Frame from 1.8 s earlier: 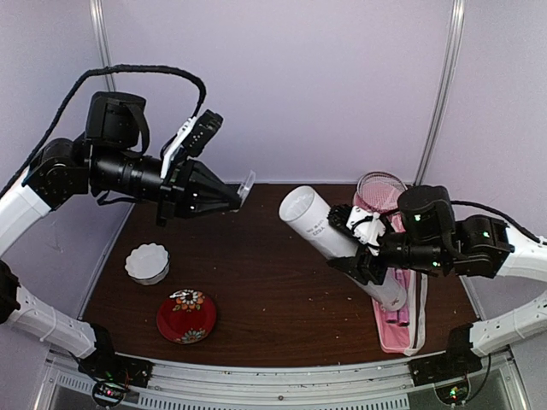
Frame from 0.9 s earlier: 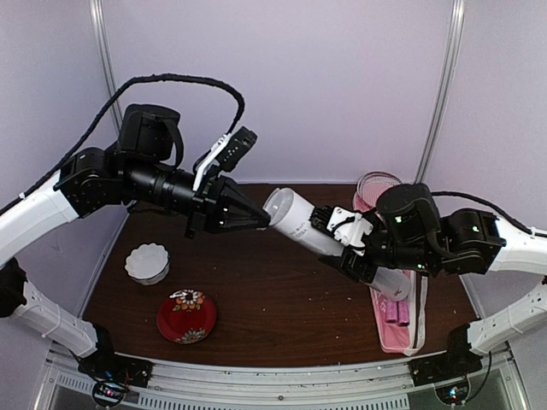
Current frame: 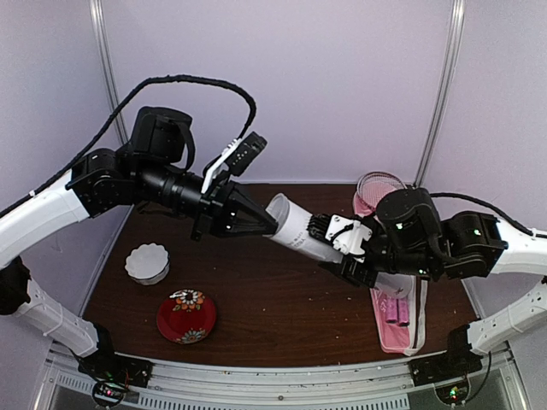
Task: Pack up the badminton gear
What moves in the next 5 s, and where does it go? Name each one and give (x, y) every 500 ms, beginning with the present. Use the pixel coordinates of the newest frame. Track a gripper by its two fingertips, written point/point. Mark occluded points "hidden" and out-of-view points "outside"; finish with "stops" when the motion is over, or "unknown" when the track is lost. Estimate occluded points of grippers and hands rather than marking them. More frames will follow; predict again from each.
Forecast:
clear plastic tube lid: (274, 213) (278, 220) (281, 228) (281, 239) (281, 249) (281, 248) (281, 244) (280, 243) (280, 223) (292, 180) (347, 99)
white shuttlecock tube: (337, 247) (341, 249) (344, 251) (345, 255) (346, 260) (346, 259) (345, 258) (343, 259) (335, 252) (327, 235) (334, 197)
robot's left gripper: (276, 229)/(276, 229) (282, 234)/(282, 234) (285, 244)/(285, 244) (285, 255)/(285, 255) (284, 266)/(284, 266) (283, 264)/(279, 271) (274, 226)/(273, 243) (286, 229)/(286, 244) (284, 235)/(283, 253) (227, 159)/(237, 183) (263, 208)/(277, 237)
robot's right gripper: (320, 265)/(331, 234) (326, 266)/(336, 235) (328, 270)/(338, 239) (333, 277)/(340, 244) (334, 279)/(340, 247) (335, 278)/(342, 246) (325, 274)/(334, 243) (326, 278)/(336, 247) (327, 276)/(337, 246) (312, 247)/(328, 221) (311, 185)/(328, 173)

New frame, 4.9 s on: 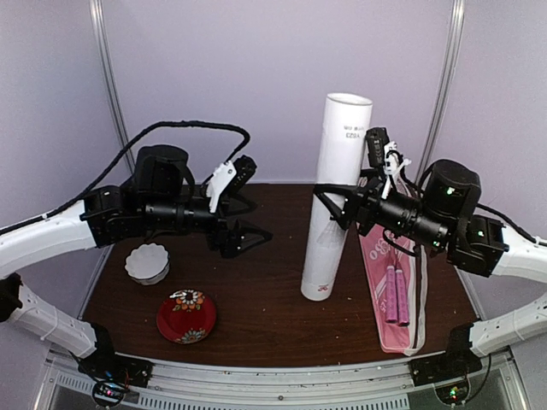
clear plastic tube lid: (350, 100) (331, 96) (313, 92) (288, 110) (253, 140) (221, 178) (227, 199) (226, 210) (226, 220) stops
white shuttlecock tube: (335, 196) (323, 201) (312, 205) (282, 212) (233, 225) (182, 244) (182, 255) (181, 260) (180, 266) stops
robot's left gripper: (256, 206)/(270, 235) (292, 216)/(301, 245) (308, 210)/(311, 236) (303, 220)/(307, 236) (214, 227)/(227, 235) (173, 243)/(187, 253) (176, 250)/(189, 261) (174, 256)/(188, 267) (173, 235)/(194, 250) (176, 220)/(198, 234) (178, 217)/(200, 231)
robot's right gripper: (314, 189)/(333, 176) (298, 186)/(308, 172) (292, 193)/(300, 178) (297, 198)/(307, 181) (322, 207)/(337, 195) (342, 209)/(358, 198) (344, 211)/(361, 200) (344, 217)/(364, 209) (375, 207)/(400, 216) (388, 223)/(411, 233) (387, 232)/(408, 240)

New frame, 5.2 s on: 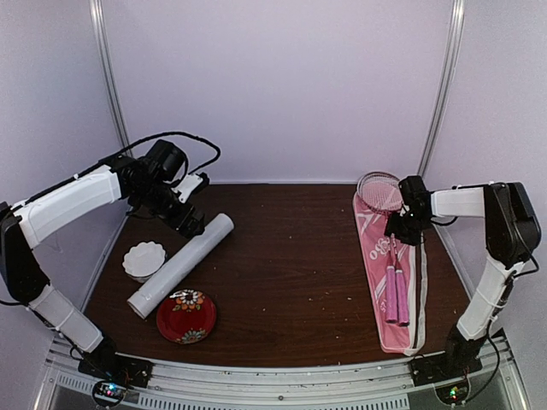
pink racket bag: (390, 266) (389, 266) (388, 266) (351, 261) (306, 269) (303, 268) (300, 265) (298, 263) (295, 262) stops
pink badminton racket: (390, 246) (389, 246) (387, 247) (356, 241) (314, 248) (310, 246) (308, 245) (305, 244) (303, 244) (303, 241) (315, 239)
pink badminton racket: (393, 248) (392, 248) (391, 249) (360, 245) (318, 251) (313, 250) (309, 248) (307, 248) (305, 247) (303, 242) (315, 241)
robot's left gripper: (180, 217)/(203, 232) (177, 209)/(200, 223) (173, 201)/(196, 215) (169, 196)/(193, 210) (170, 197)/(194, 211) (177, 201)/(200, 214) stops
robot's right gripper: (386, 234)/(402, 240) (380, 233)/(397, 241) (376, 244)/(399, 256) (347, 254)/(361, 258) (301, 264)/(314, 265) (298, 264)/(314, 266) (297, 247)/(310, 255) (301, 238)/(311, 247) (296, 235)/(300, 242) (296, 236)/(297, 238) (311, 231)/(311, 232)

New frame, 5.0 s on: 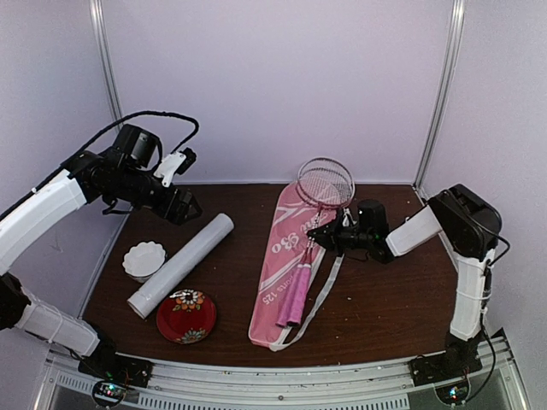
pink badminton racket: (314, 238) (337, 248) (360, 258) (359, 261) (357, 260) (362, 261) (364, 262) (364, 262) (365, 262) (368, 252) (377, 251)
pink badminton racket: (314, 240) (336, 250) (359, 260) (358, 263) (356, 262) (365, 263) (369, 264) stops
robot's left gripper: (178, 201)/(201, 213) (217, 209)/(240, 224) (269, 240)/(285, 250) (266, 256)/(280, 263) (255, 261)/(269, 267) (248, 262)/(262, 268) (247, 249)/(262, 255) (246, 239)/(262, 245) (248, 238)/(263, 244) (277, 239)/(292, 245) (290, 259)/(305, 268)
robot's right gripper: (309, 233)/(310, 235) (345, 234)/(346, 235) (366, 259)/(368, 260) (357, 258)/(359, 259) (353, 257)/(355, 258) (361, 256)/(369, 261) (373, 244)/(382, 247) (364, 262)/(369, 264) (361, 262)/(365, 264) (366, 251)/(367, 252) (375, 249)/(377, 250)

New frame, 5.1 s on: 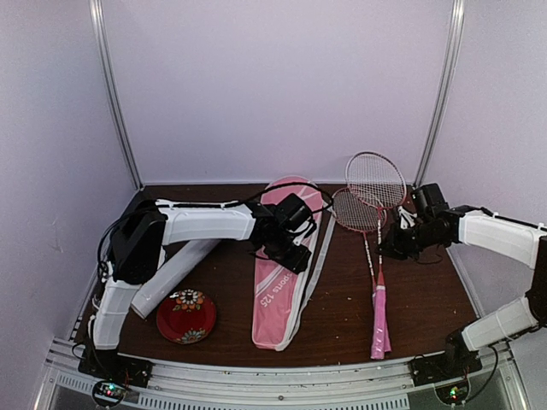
pink badminton racket: (379, 251) (382, 264) (380, 272) (374, 287) (366, 306) (351, 304) (332, 294) (312, 283) (304, 277) stops
robot's left gripper: (290, 260)/(305, 269) (290, 261)/(306, 271) (293, 264)/(302, 270) (286, 250)/(287, 251) (283, 244)/(284, 245) (286, 242)/(286, 242) (295, 247)/(296, 247) (295, 264)/(295, 264) (295, 272)/(296, 272) (291, 274)/(291, 274) (288, 270)/(289, 270)
robot's right gripper: (376, 250)/(377, 251) (380, 266)/(382, 266) (378, 273)/(380, 274) (377, 291)/(379, 291) (370, 319)/(372, 319) (352, 315)/(354, 315) (329, 302)/(331, 302) (308, 291)/(310, 291) (299, 278)/(300, 279) (295, 262)/(305, 266) (316, 291)/(332, 288)

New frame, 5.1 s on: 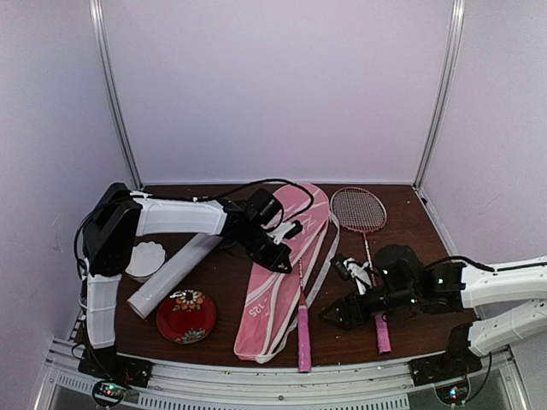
pink badminton racket: (302, 274) (301, 273) (300, 270) (298, 265) (294, 263) (295, 261) stops
robot's left gripper: (289, 271)/(289, 271) (290, 270)/(290, 270) (291, 270)/(291, 270) (292, 266)/(293, 266) (293, 265)/(293, 265) (282, 251)/(293, 255) (246, 308)/(252, 312) (260, 325)/(268, 329) (265, 329)/(273, 333) (267, 334)/(272, 337) (271, 335)/(271, 335)
robot's right gripper: (319, 317)/(334, 305) (314, 373)/(327, 348) (302, 364)/(312, 347) (290, 348)/(299, 335) (275, 344)/(282, 334) (278, 344)/(286, 334) (282, 345)/(289, 336) (282, 345)/(288, 336) (286, 347)/(292, 338) (289, 346)/(295, 337) (295, 336)/(305, 326)

